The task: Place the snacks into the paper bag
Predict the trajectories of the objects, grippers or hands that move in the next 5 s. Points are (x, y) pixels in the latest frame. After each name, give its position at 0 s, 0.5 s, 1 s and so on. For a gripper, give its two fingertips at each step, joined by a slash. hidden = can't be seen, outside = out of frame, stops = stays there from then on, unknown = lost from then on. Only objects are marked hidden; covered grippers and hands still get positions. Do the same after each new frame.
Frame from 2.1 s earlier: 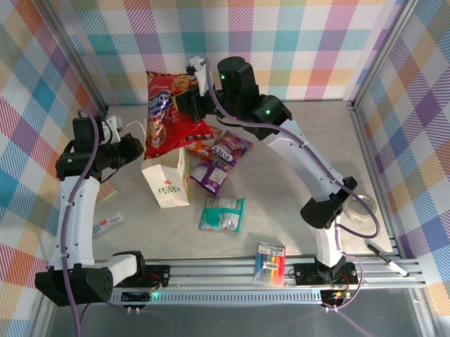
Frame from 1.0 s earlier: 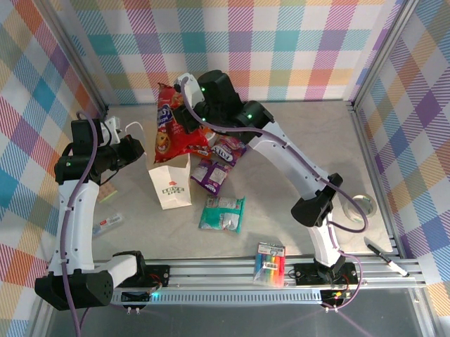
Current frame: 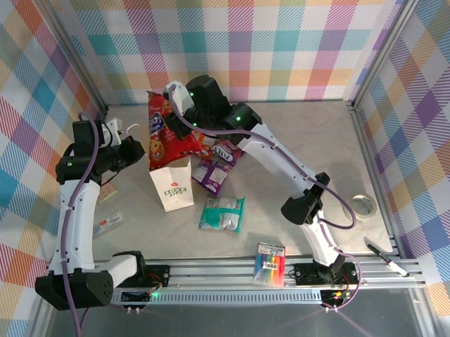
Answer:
large red snack bag: (172, 132) (174, 140) (174, 141) (173, 145) (174, 150) (175, 154) (175, 156) (174, 157) (170, 158) (167, 169) (166, 176)
robot's left gripper: (142, 150)/(142, 149) (138, 150)/(138, 150) (135, 152)/(135, 151) (134, 152)/(136, 151) (132, 153)/(136, 150) (132, 153)/(134, 151) (135, 150)/(136, 149) stops
robot's right gripper: (165, 120)/(166, 120) (165, 132)/(166, 132) (170, 136)/(170, 136) (170, 141)/(170, 141) (167, 147)/(167, 146) (167, 148)/(167, 148) (165, 150)/(166, 149) (163, 150)/(163, 149) (158, 147)/(159, 147) (152, 143)/(157, 138) (162, 131)/(170, 124)

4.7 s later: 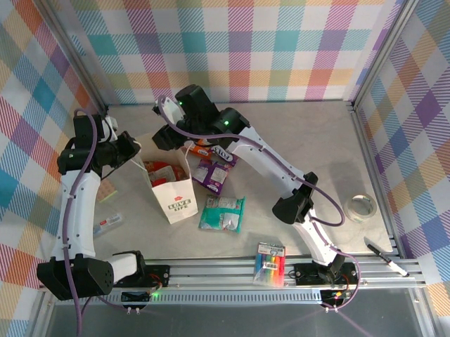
robot's left gripper: (136, 147)/(137, 147) (133, 149)/(135, 148) (131, 152)/(133, 150) (131, 153)/(133, 152) (133, 140)/(134, 140) (132, 145)/(135, 143) (129, 146)/(135, 143) (128, 149)/(134, 145) (127, 152)/(135, 148) (127, 154)/(136, 150) (128, 156)/(136, 152)
robot's right gripper: (154, 141)/(160, 136) (173, 122)/(182, 115) (192, 128)/(201, 123) (189, 135)/(193, 134) (190, 133)/(190, 133) (190, 138)/(197, 134) (210, 143)/(224, 137) (243, 157)/(259, 155) (243, 188)/(258, 190) (242, 198)/(257, 202) (240, 205)/(255, 209)

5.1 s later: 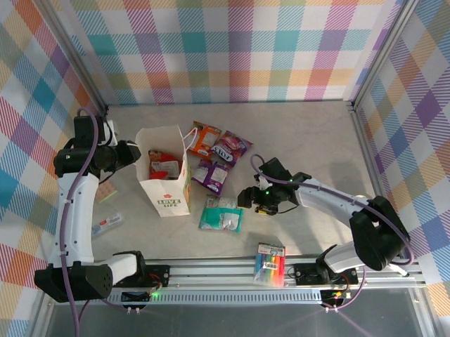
teal snack packet: (222, 214) (222, 214) (222, 214) (222, 214) (221, 214) (221, 214) (226, 213) (231, 211) (235, 202) (236, 189) (235, 174)
robot's right gripper: (239, 206)/(255, 211) (235, 209)/(250, 214) (227, 209)/(243, 214) (225, 209)/(240, 214) (227, 210)/(235, 213) (229, 210)/(235, 212) (234, 210)/(239, 211) (240, 207)/(244, 208) (242, 197)/(247, 197) (245, 186)/(250, 185) (245, 171)/(250, 169)

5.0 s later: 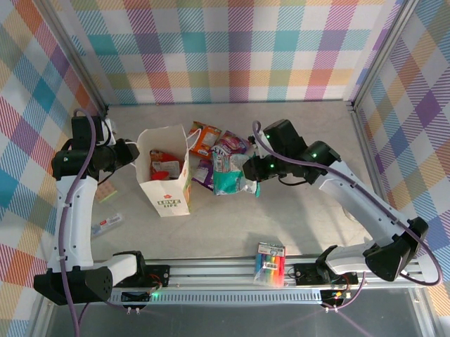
teal snack packet: (235, 174) (236, 168) (237, 168) (238, 167) (238, 166) (240, 166) (238, 152) (221, 141) (190, 137) (169, 133) (158, 134)
robot's left gripper: (128, 155)/(135, 151) (130, 153)/(139, 148) (128, 158)/(138, 152) (125, 172)/(137, 167) (128, 177)/(141, 172) (125, 170)/(139, 165) (124, 158)/(130, 155) (120, 161)/(122, 160) (118, 165)/(119, 164) (116, 168)/(117, 168) (116, 169)/(117, 168)
robot's right gripper: (245, 171)/(250, 170) (247, 166)/(252, 164) (249, 166)/(253, 164) (248, 165)/(253, 164) (250, 165)/(254, 163) (252, 165)/(257, 163) (251, 154)/(256, 152) (235, 139)/(238, 137) (205, 133)/(208, 131) (181, 129)/(185, 127) (172, 130)/(175, 129)

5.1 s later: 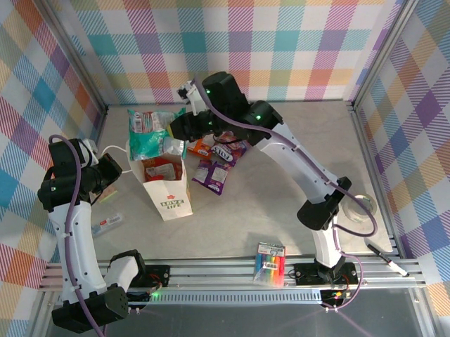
teal snack packet: (157, 135) (153, 140) (154, 145) (154, 152) (153, 159) (158, 161) (167, 173) stops
robot's right gripper: (170, 132)/(173, 130) (164, 136)/(168, 135) (164, 143)/(168, 142) (164, 146)/(169, 145) (163, 149)/(173, 145) (167, 144)/(182, 138) (177, 133)/(193, 124) (200, 131)/(218, 123) (233, 140)/(252, 138) (241, 156)/(257, 161) (234, 163)/(249, 171)

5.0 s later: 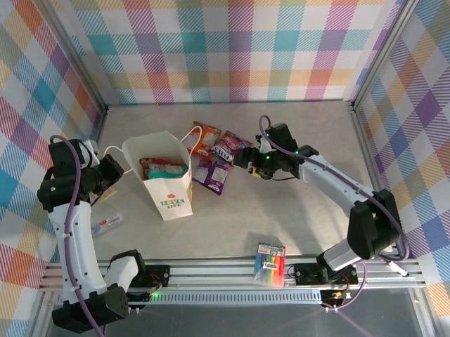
purple snack packet: (210, 176) (210, 176) (210, 176) (210, 176) (210, 176) (208, 176) (208, 177) (210, 178) (214, 178) (219, 179) (228, 178)
robot's right gripper: (234, 163)/(249, 171) (228, 170)/(242, 178) (222, 170)/(235, 179) (214, 171)/(227, 179) (213, 174)/(227, 182) (207, 174)/(221, 181) (209, 175)/(220, 181) (212, 178)/(218, 181) (219, 177)/(224, 178) (225, 179)/(226, 179) (231, 177)/(233, 177)

